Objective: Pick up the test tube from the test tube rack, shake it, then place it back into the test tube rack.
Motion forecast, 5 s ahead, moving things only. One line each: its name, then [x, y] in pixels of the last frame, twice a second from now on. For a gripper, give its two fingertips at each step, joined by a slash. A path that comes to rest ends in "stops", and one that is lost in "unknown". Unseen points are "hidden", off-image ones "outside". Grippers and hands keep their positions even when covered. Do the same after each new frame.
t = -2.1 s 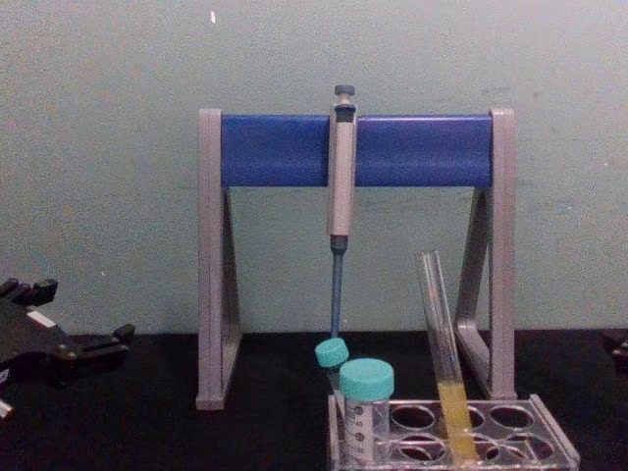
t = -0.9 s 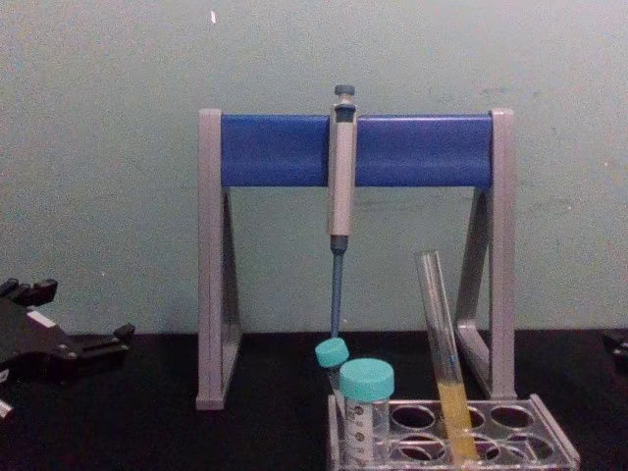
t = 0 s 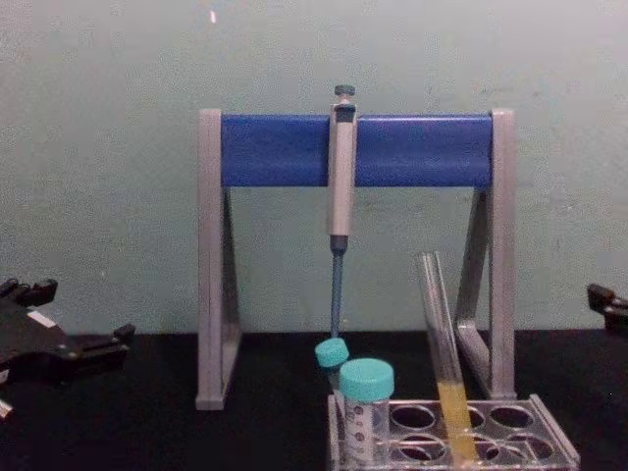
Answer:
glass test tube with yellow liquid: [447, 367] [447, 367] [447, 367] [447, 367] [447, 367] [447, 367] [447, 367] [448, 367] [449, 366] [453, 339] [466, 287]
robot's right gripper: [595, 292]/outside [516, 281]/[581, 227] [448, 291]/[507, 243] [419, 299]/[476, 262] [407, 322]/[463, 289] [404, 332]/[459, 297] [404, 331]/[459, 297] [412, 325]/[447, 303] [427, 318]/[440, 310] [429, 307]/[442, 300] [453, 212]/[466, 208]

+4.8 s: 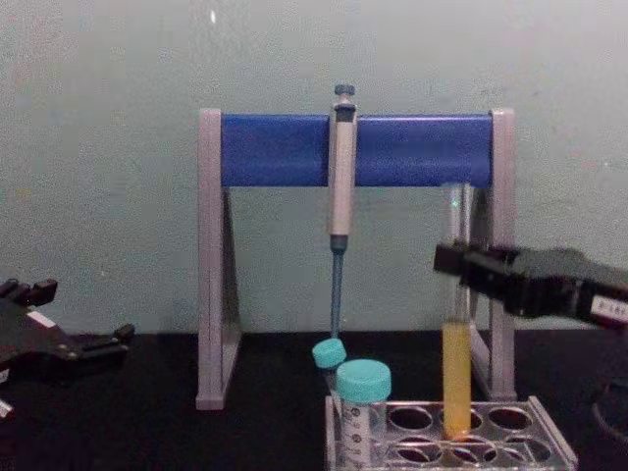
glass test tube with yellow liquid: [456, 311] [480, 252] [489, 220] [482, 243] [557, 263] [540, 222] [487, 220] [521, 263] [540, 245] [496, 240] [482, 256]
robot's right gripper: [440, 258]/[453, 253] [476, 167]/[491, 162] [488, 165]/[504, 159] [467, 178]/[480, 173] [541, 217]/[552, 207] [527, 171]/[543, 160] [477, 150]/[490, 147] [499, 196]/[507, 191] [529, 192]/[542, 182] [479, 178]/[494, 171] [455, 195]/[464, 189]

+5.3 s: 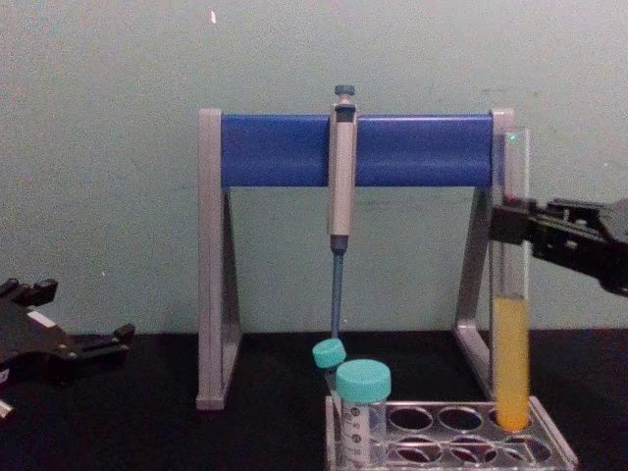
glass test tube with yellow liquid: [512, 279] [535, 275] [515, 271] [495, 267] [494, 265] [499, 267] [479, 282] [468, 304] [456, 327] [450, 348] [449, 361]
robot's right gripper: [490, 215]/[498, 206] [512, 228]/[525, 216] [466, 190]/[480, 182] [447, 179]/[456, 176] [503, 199]/[513, 192] [487, 211]/[499, 203] [468, 227]/[480, 219] [449, 246]/[460, 238] [441, 271]/[453, 263] [435, 295]/[447, 286] [432, 312]/[444, 303]

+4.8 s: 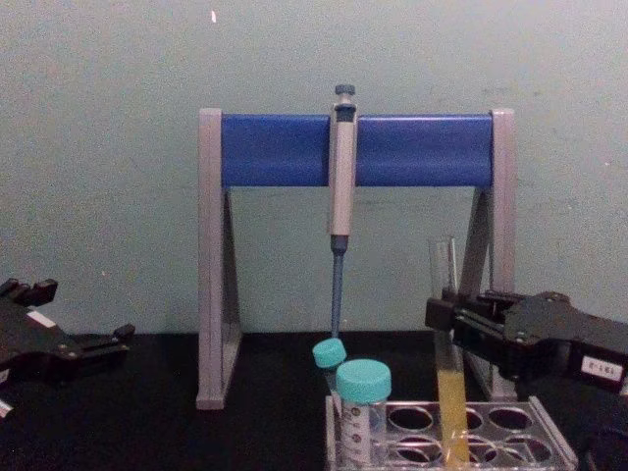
robot's right gripper: [433, 307]/[444, 298] [432, 317]/[444, 308] [433, 322]/[444, 312] [432, 321]/[444, 312] [423, 325]/[447, 305] [412, 336]/[459, 298] [420, 309]/[468, 271] [509, 224]/[579, 204] [539, 330]/[612, 309] [540, 348]/[612, 328] [539, 347]/[612, 327]

